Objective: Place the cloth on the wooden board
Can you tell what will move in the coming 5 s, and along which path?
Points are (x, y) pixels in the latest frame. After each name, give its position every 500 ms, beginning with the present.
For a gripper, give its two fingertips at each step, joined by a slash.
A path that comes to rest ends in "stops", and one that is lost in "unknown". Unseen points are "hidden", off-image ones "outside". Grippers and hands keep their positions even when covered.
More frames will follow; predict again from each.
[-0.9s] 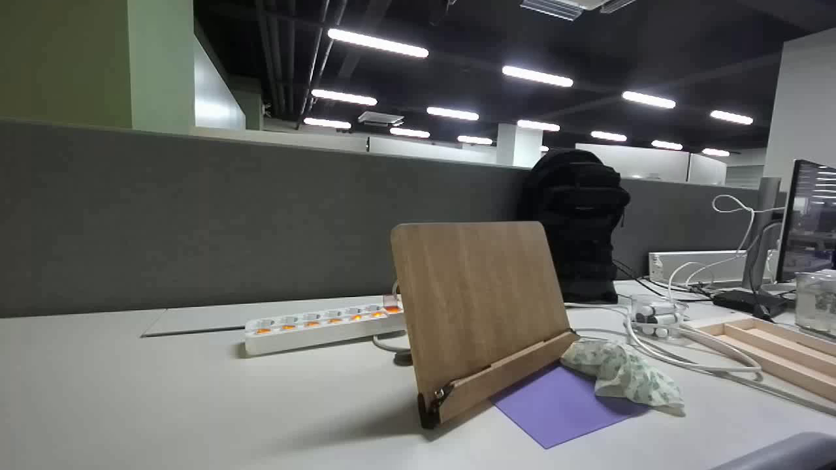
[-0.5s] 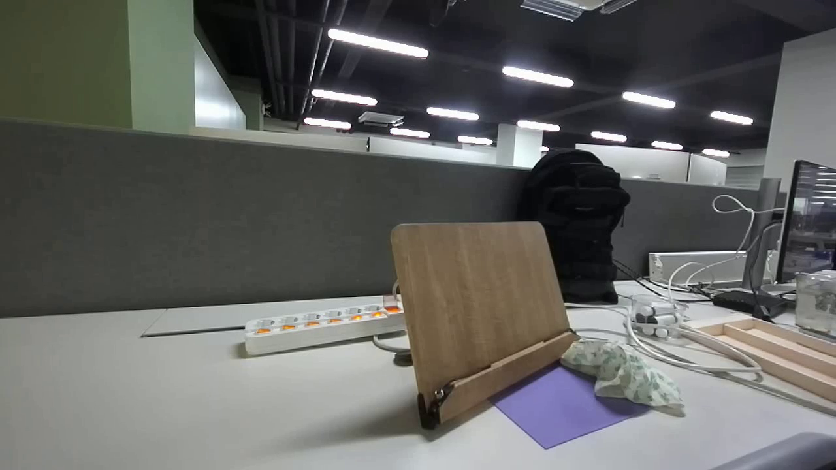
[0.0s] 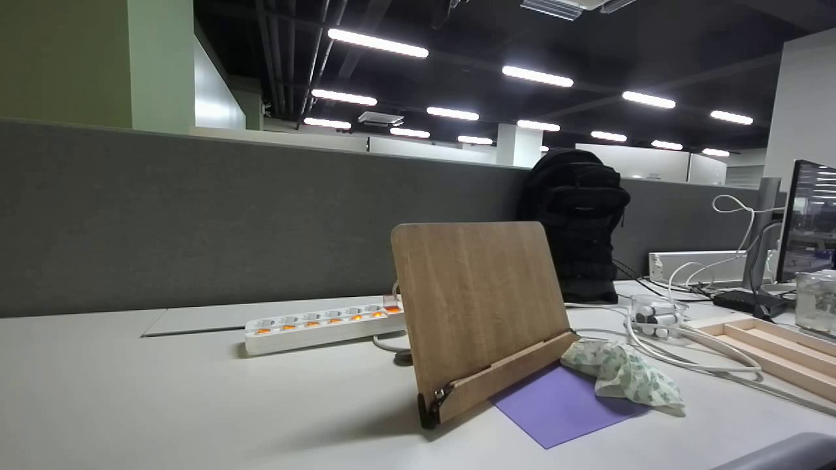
gripper: (436, 22)/outside (519, 104)/(447, 88) (568, 140)/(496, 132) (585, 180)/(517, 173) (617, 253)/(554, 245) (638, 292)/(575, 284) (647, 294)/(586, 290) (658, 315)/(602, 316) (659, 330)/(608, 337) (653, 347)/(622, 353) (636, 355)/(632, 356)

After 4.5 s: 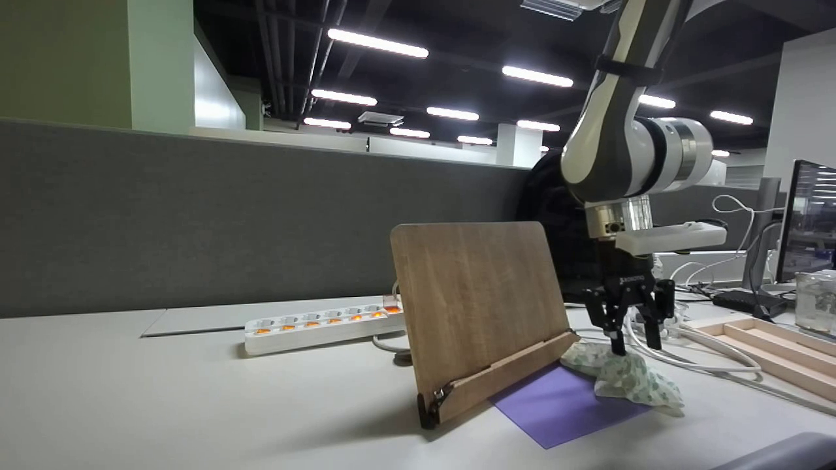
green patterned cloth: (624, 375) (616, 371) (608, 367) (590, 350) (537, 277) (505, 230) (514, 234) (520, 246) stops
gripper: (654, 346)/(621, 352) (637, 355)/(631, 356) (619, 363)/(618, 363) (551, 297)/(550, 297) (500, 204)/(499, 204) (486, 156)/(486, 155) (494, 170)/(493, 170) (499, 197)/(498, 196) (488, 200)/(487, 199) (482, 196)/(481, 195) (480, 212)/(472, 205)

